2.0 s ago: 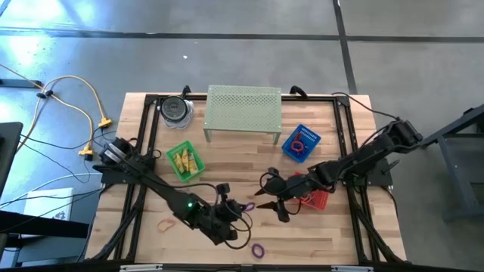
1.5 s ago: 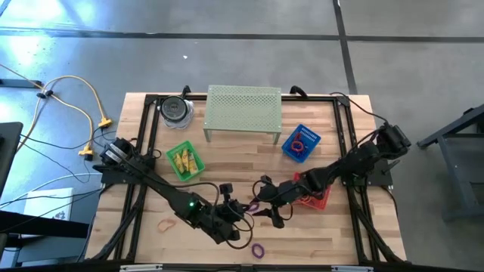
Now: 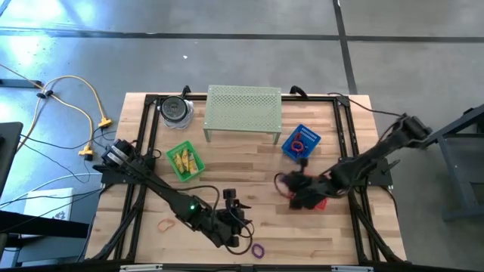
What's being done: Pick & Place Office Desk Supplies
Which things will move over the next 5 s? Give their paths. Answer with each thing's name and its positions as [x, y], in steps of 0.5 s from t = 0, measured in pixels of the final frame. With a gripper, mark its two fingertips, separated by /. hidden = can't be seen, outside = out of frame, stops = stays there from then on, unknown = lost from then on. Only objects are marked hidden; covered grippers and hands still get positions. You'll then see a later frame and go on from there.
purple hair tie: [288, 193] [294, 161] hidden hidden hidden [299, 141] stops
robot's left gripper: [251, 208]/[252, 220] [252, 208]/[253, 220] [251, 212]/[252, 224] [251, 213]/[252, 225] [242, 209]/[243, 221] [224, 208]/[223, 219] [213, 206]/[212, 216] [212, 206]/[210, 217] [212, 206]/[210, 217] [210, 202]/[209, 212] [210, 201]/[208, 211]
robot's right gripper: [278, 180]/[278, 180] [307, 144]/[307, 144] [305, 138]/[305, 137] [302, 137]/[307, 132] [292, 141]/[297, 134] [281, 170]/[283, 161] [277, 183]/[278, 173] [277, 184]/[277, 174] [276, 184]/[277, 174] [276, 184]/[277, 174] [275, 189]/[274, 179]

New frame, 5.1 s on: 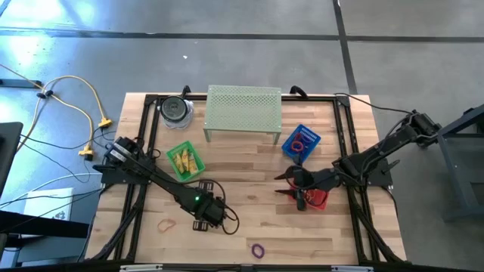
orange rubber band: hidden hidden hidden [246, 192] [250, 189] [249, 187] [249, 186] [249, 186] [248, 186] [254, 187] [282, 190]
robot's left gripper: [210, 202]/[209, 211] [210, 206]/[210, 208] [221, 202]/[221, 202] [243, 193]/[243, 193] [249, 189]/[249, 189] [248, 187]/[248, 187] [248, 185]/[248, 185] [248, 184]/[248, 184] [248, 185]/[249, 188] [247, 181]/[252, 193] [247, 186]/[251, 199]
robot's right gripper: [275, 190]/[274, 180] [275, 191]/[274, 180] [277, 202]/[275, 191] [268, 198]/[267, 188] [254, 199]/[255, 189] [249, 204]/[248, 195] [247, 195]/[247, 186] [246, 189]/[246, 188] [247, 189]/[247, 189] [250, 189]/[250, 189] [279, 185]/[279, 185]

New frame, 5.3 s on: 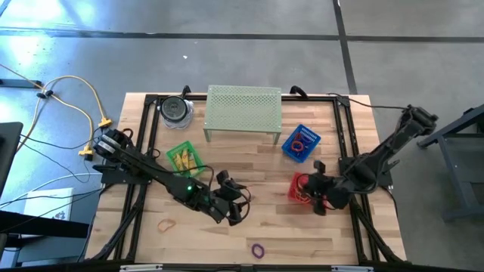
robot's left gripper: [247, 187]/[251, 200] [247, 192]/[250, 205] [244, 199]/[247, 213] [240, 203]/[243, 216] [236, 207]/[239, 221] [215, 225]/[219, 237] [212, 228]/[216, 240] stops
robot's right gripper: [297, 189]/[297, 189] [311, 192]/[311, 192] [310, 197]/[312, 190] [307, 194]/[309, 184] [288, 213]/[287, 202] [268, 241]/[265, 230] [261, 253]/[257, 245] [267, 257]/[264, 250] [262, 239]/[260, 231] [258, 245]/[257, 235] [256, 249]/[253, 236]

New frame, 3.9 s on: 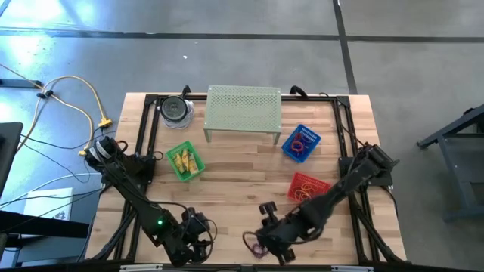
purple hair tie: [258, 251] hidden hidden hidden hidden hidden hidden [278, 192] [295, 141] hidden hidden
robot's left gripper: [210, 229]/[214, 242] [210, 229]/[213, 242] [210, 228]/[213, 241] [210, 228]/[213, 241] [209, 228]/[213, 241] [209, 228]/[213, 241] [210, 228]/[213, 241] [214, 221]/[217, 234] [216, 218]/[221, 230] [215, 218]/[220, 230] [222, 205]/[227, 217]
robot's right gripper: [264, 243]/[262, 235] [258, 244]/[257, 235] [256, 249]/[253, 236] [257, 247]/[254, 236] [257, 246]/[255, 237] [256, 242]/[256, 241] [266, 230]/[266, 230] [283, 184]/[283, 184] [301, 132]/[301, 132] [302, 132]/[302, 131] [304, 140]/[305, 139]

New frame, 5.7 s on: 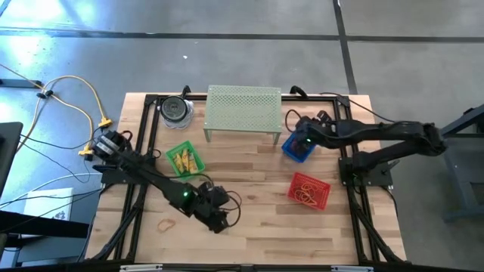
robot's left gripper: [224, 201]/[229, 212] [207, 220]/[214, 227] [181, 239]/[191, 242] [166, 232]/[177, 234] [168, 222]/[177, 228] [169, 226]/[178, 231] [168, 226]/[177, 231] [171, 227]/[180, 233] [172, 222]/[180, 228] [166, 226]/[175, 232] [166, 226]/[174, 232]
robot's right gripper: [297, 133]/[302, 126] [283, 159]/[286, 150] [276, 188]/[275, 178] [280, 200]/[277, 190] [281, 203]/[278, 193] [282, 204]/[278, 194] [278, 209]/[273, 200] [278, 214]/[273, 205] stops

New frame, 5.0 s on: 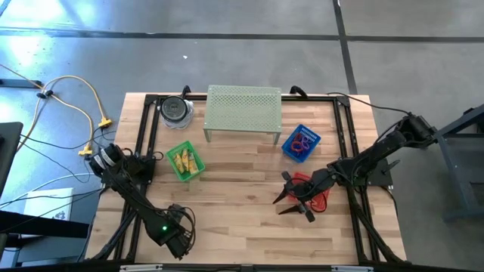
robot's left gripper: [166, 226]/[174, 232] [167, 227]/[173, 231] [167, 226]/[170, 228] [164, 224]/[168, 226] [165, 226]/[167, 228] [172, 227]/[172, 227] [188, 222]/[188, 222] [234, 228]/[234, 228] [255, 217]/[255, 217] stops
robot's right gripper: [278, 214]/[273, 204] [278, 214]/[273, 204] [278, 214]/[273, 204] [278, 214]/[273, 204] [279, 215]/[274, 206] [280, 217]/[274, 208] [280, 217]/[275, 208] [281, 218]/[275, 209] [271, 201]/[269, 192] [260, 209]/[258, 200] [256, 208]/[254, 199]

